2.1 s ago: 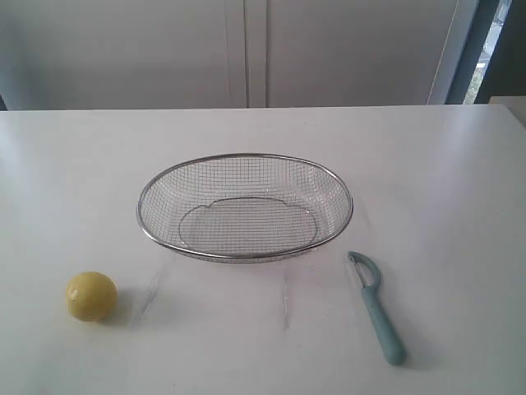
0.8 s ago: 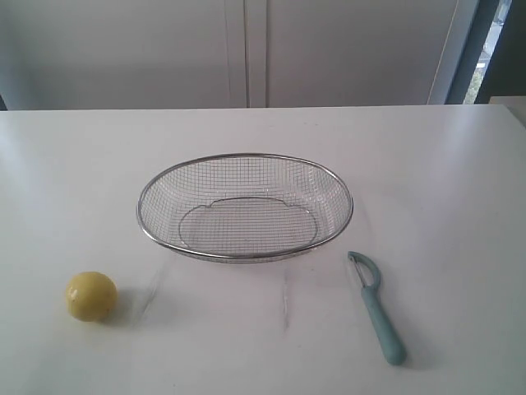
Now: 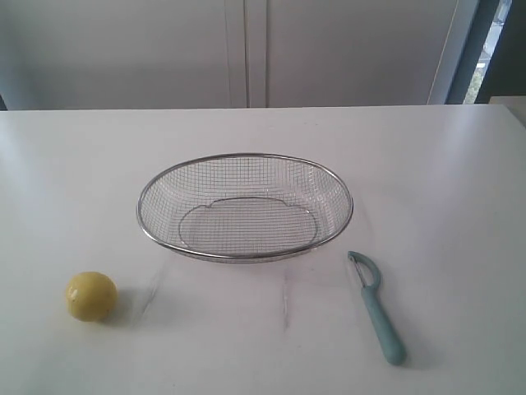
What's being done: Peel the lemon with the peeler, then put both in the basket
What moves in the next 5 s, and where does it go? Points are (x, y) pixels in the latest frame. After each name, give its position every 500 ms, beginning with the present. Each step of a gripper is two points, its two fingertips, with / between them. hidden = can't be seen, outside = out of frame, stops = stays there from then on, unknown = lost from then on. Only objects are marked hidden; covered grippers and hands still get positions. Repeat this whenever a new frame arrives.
robot's right gripper: outside outside outside outside outside outside outside outside outside (506, 206)/(506, 206) (464, 229)/(464, 229)

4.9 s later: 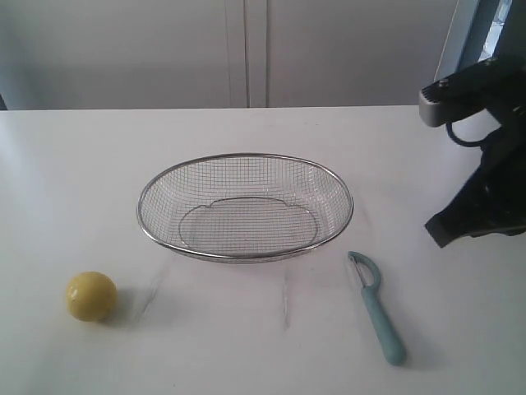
robot's right gripper: (470, 226)/(470, 226) (425, 254)/(425, 254) (393, 242)/(393, 242) (387, 264)/(388, 264) (363, 270)/(404, 260) (360, 269)/(405, 259) (357, 293)/(400, 282) (354, 310)/(396, 299) (358, 307)/(395, 299) (360, 321)/(397, 312) (361, 324)/(397, 316)

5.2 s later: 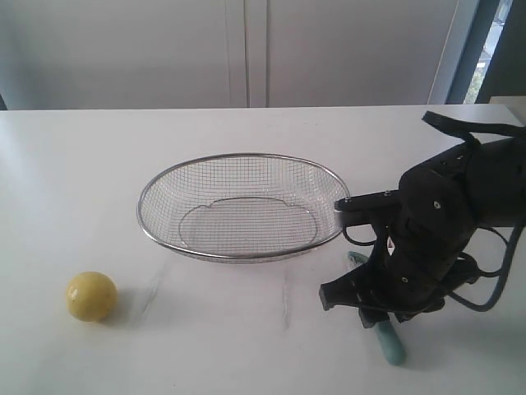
teal peeler: (376, 308) (376, 308) (376, 308) (376, 308) (376, 308) (376, 308) (377, 302) (378, 287) (393, 270) (408, 244) (412, 229)
robot's right gripper: (363, 322)/(396, 315) (354, 322)/(387, 317) (359, 331)/(392, 325) (363, 326)/(397, 320) (363, 332)/(396, 327) (365, 339)/(396, 334) (369, 337)/(392, 334) (368, 316)/(391, 314) (383, 301)/(407, 298) (401, 275)/(426, 268) (412, 263)/(435, 252)

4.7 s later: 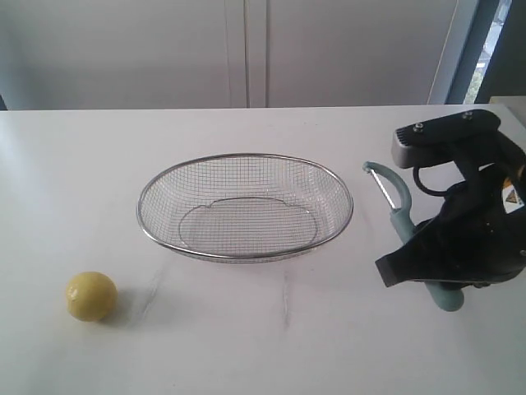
teal peeler: (413, 236) (412, 225) (400, 216) stops
robot's right gripper: (409, 271)/(433, 262) (412, 263)/(435, 250) (405, 252)/(424, 235) stops

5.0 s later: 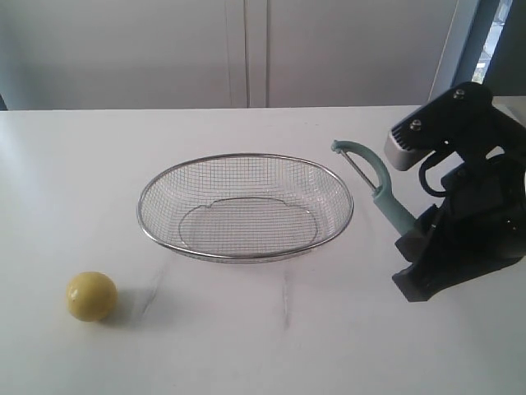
robot's left gripper: outside outside outside outside (49, 266)/(52, 267) (72, 271)/(79, 277) (58, 250)/(105, 284) (61, 244)/(109, 277) (67, 265)/(113, 297) (73, 288)/(119, 317) (75, 295)/(121, 324)

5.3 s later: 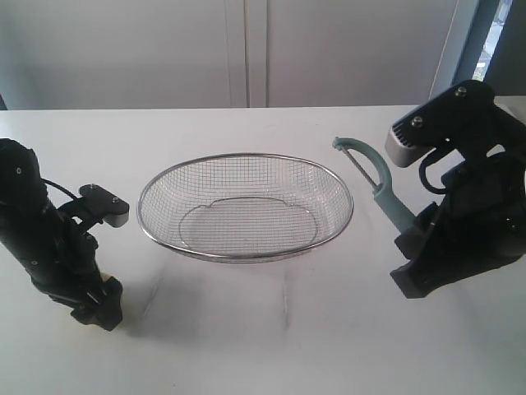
teal peeler: (399, 213) (399, 212) (398, 211) (398, 210) (334, 217) (271, 224) (232, 227) (209, 227) (187, 227) (180, 233) (180, 233)
yellow lemon: (91, 296) (90, 264) (88, 232) (87, 199) (94, 213) (101, 227) (107, 229) (111, 221) (115, 214) (113, 213) (108, 213)
robot's left gripper: (76, 293)/(122, 322) (82, 299)/(123, 322) (77, 267)/(117, 289) (81, 205)/(113, 236) (74, 197)/(89, 274) (111, 201)/(132, 280) (115, 199)/(146, 266) (119, 194)/(156, 251) (117, 192)/(157, 246) (115, 190)/(154, 245) (109, 189)/(149, 243)
robot's right gripper: (402, 250)/(422, 234) (402, 250)/(422, 234) (402, 250)/(422, 234) (399, 245)/(420, 229) (377, 208)/(398, 193) (275, 249)/(291, 235) (227, 253)/(245, 239) (193, 254)/(213, 240) (189, 268)/(210, 252) (183, 275)/(204, 259) (183, 275)/(204, 259)

